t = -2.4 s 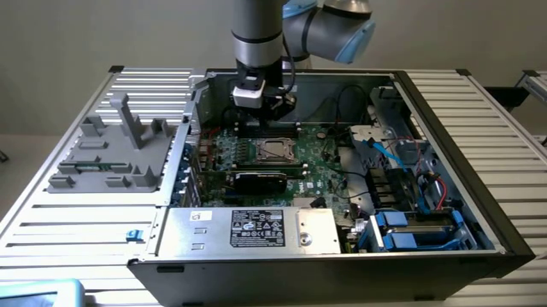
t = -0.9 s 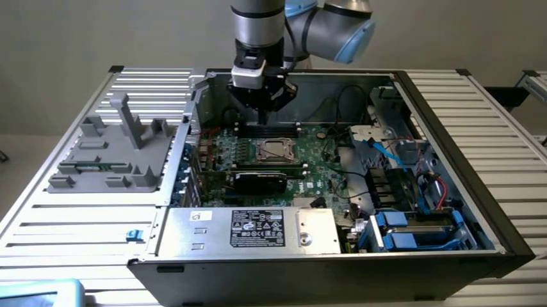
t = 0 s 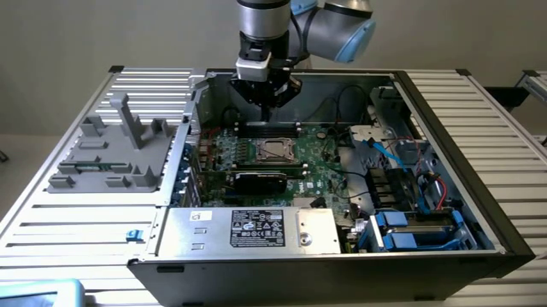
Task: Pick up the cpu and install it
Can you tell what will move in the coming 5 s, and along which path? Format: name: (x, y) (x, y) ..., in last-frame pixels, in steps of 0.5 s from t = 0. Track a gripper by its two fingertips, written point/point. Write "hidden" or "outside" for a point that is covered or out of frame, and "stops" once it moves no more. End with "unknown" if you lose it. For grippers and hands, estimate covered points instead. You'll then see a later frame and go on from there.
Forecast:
gripper: (266, 119)/(267, 119) (266, 119)/(267, 119) (266, 119)/(267, 119) (266, 119)/(266, 119) (264, 120)/(264, 120) (261, 122)/(261, 122) (260, 124)/(260, 124) (260, 124)/(260, 124) (260, 124)/(260, 125) (258, 127)/(258, 127) (258, 131)/(259, 131)

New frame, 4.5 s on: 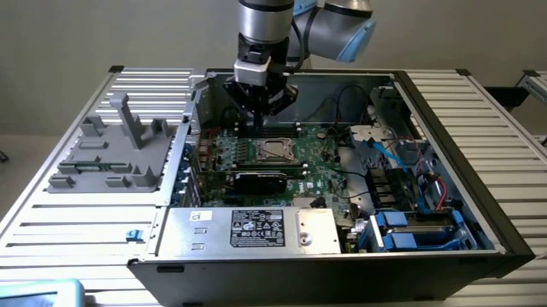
gripper: (258, 127)/(258, 127) (258, 131)/(259, 131) (259, 133)/(260, 133) (260, 133)/(260, 134) (260, 135)/(260, 135) (260, 134)/(260, 134) (260, 136)/(260, 136) (260, 139)/(261, 139) (260, 140)/(260, 140) (260, 141)/(260, 141) (259, 144)/(260, 144)

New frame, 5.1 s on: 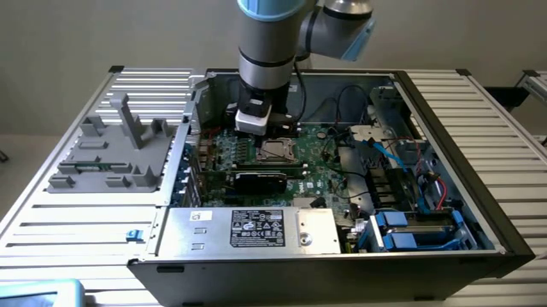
gripper: (259, 145)/(259, 145) (259, 147)/(259, 147) (259, 148)/(259, 148) (258, 148)/(259, 149) (258, 149)/(258, 149) (256, 150)/(257, 150) (255, 152)/(255, 152) stops

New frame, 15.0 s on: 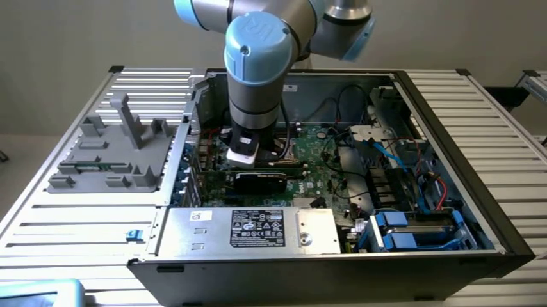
gripper: (251, 160)/(252, 160) (251, 160)/(251, 160) (251, 160)/(251, 160) (251, 155)/(251, 155) (251, 148)/(252, 148) (253, 140)/(253, 140) (257, 134)/(257, 134) (260, 132)/(260, 132) (261, 129)/(261, 129) stops

